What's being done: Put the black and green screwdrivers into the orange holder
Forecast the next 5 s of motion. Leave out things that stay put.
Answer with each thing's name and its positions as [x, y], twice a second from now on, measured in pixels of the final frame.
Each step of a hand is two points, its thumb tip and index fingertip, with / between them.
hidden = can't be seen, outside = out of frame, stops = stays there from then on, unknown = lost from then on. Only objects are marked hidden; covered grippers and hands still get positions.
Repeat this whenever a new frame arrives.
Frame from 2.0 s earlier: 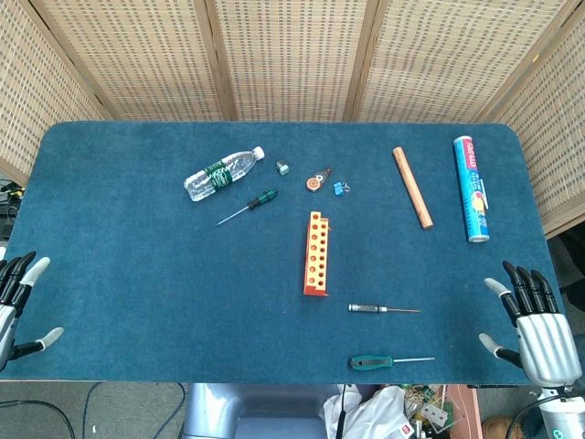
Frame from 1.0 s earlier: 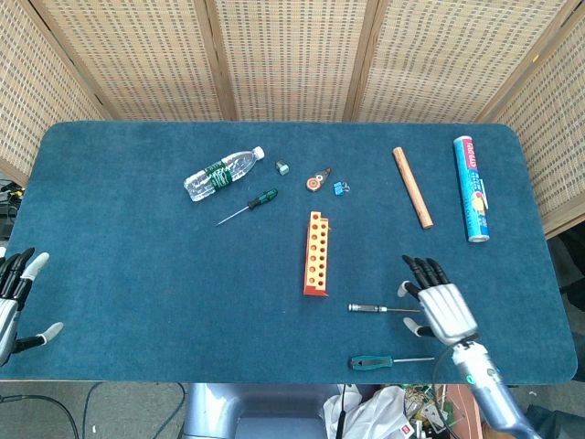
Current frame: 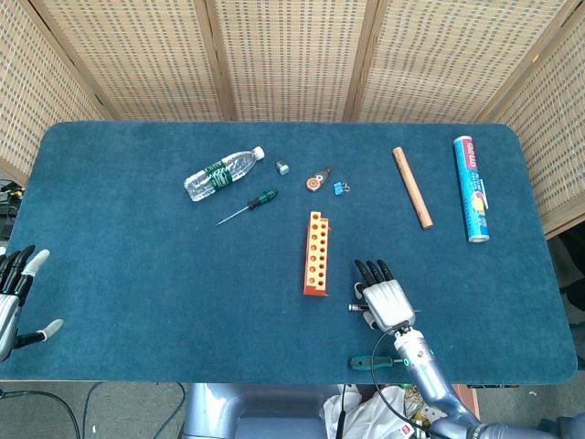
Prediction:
black screwdriver with silver cap: [377, 308] [377, 308] [377, 307] [372, 303] [362, 293] [343, 266] [329, 262] [320, 269] stops
right robot hand: [365, 314]/[358, 296] [360, 316]/[354, 300] [359, 314]/[354, 303] [357, 308]/[354, 298] [353, 295]/[352, 283] [345, 271]/[345, 255] [331, 266]/[330, 252] [322, 271]/[322, 257] stops

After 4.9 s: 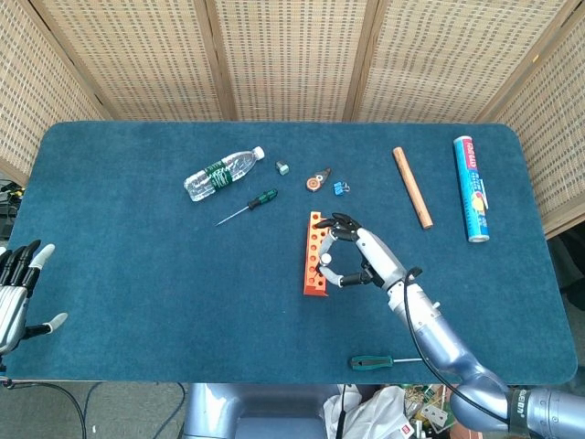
black screwdriver with silver cap: [320, 267] [319, 268] [317, 270] [317, 269] [316, 274] stops
right robot hand: [321, 268]/[321, 254] [320, 269]/[320, 255] [317, 271]/[317, 258] [317, 271]/[317, 257] [315, 277]/[314, 264] [313, 279]/[312, 266] [311, 280]/[310, 267] [309, 280]/[308, 268] [308, 279]/[307, 266] [309, 277]/[304, 262] [310, 276]/[300, 253]

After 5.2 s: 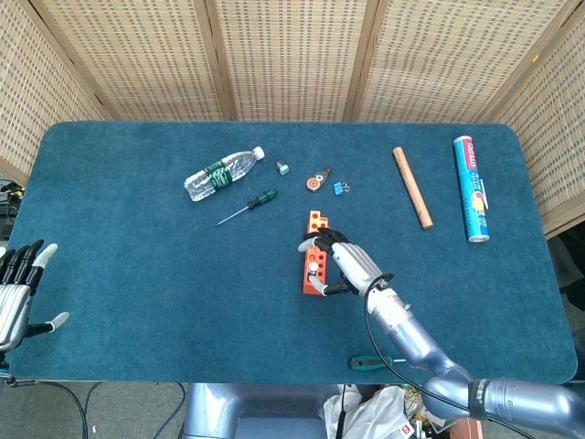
right robot hand: [310, 277]/[300, 250] [317, 287]/[308, 224] [355, 282]/[335, 262] [343, 282]/[323, 268] [333, 275]/[314, 266] [331, 275]/[314, 270] [335, 284]/[321, 260] [360, 316]/[344, 275] [377, 351]/[360, 313] [382, 374]/[364, 343] [379, 374]/[364, 348]

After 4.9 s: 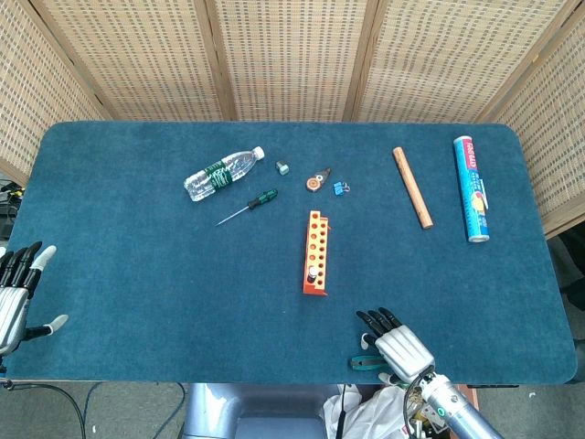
large green-handled screwdriver: [382, 362] [382, 362] [378, 356] [369, 336] [369, 289] [359, 251] [342, 236] [328, 230] [323, 230] stops
right robot hand: [380, 375]/[364, 348] [373, 371]/[363, 350] [371, 365]/[364, 350] [363, 344]/[359, 327] [363, 298]/[362, 280] [352, 260]/[353, 242] [337, 246]/[337, 227] [322, 240]/[323, 222] [318, 239]/[319, 222] stops

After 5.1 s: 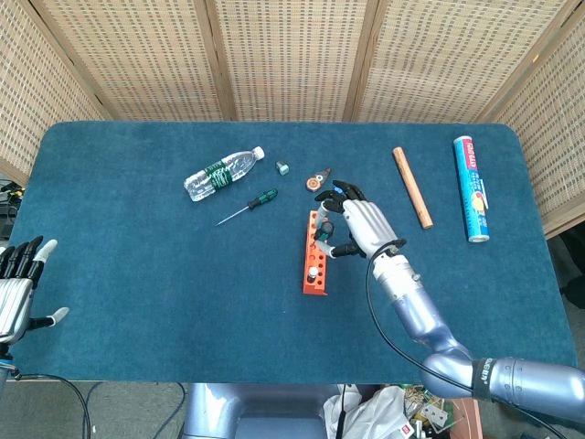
right robot hand: [317, 241]/[317, 225] [316, 243]/[316, 227] [316, 243]/[316, 227] [316, 242]/[318, 226] [317, 244]/[318, 228] [316, 245]/[316, 230] [316, 248]/[316, 233] [314, 248]/[312, 233] [314, 248]/[308, 228] [314, 250]/[307, 221] [363, 258]/[357, 187]

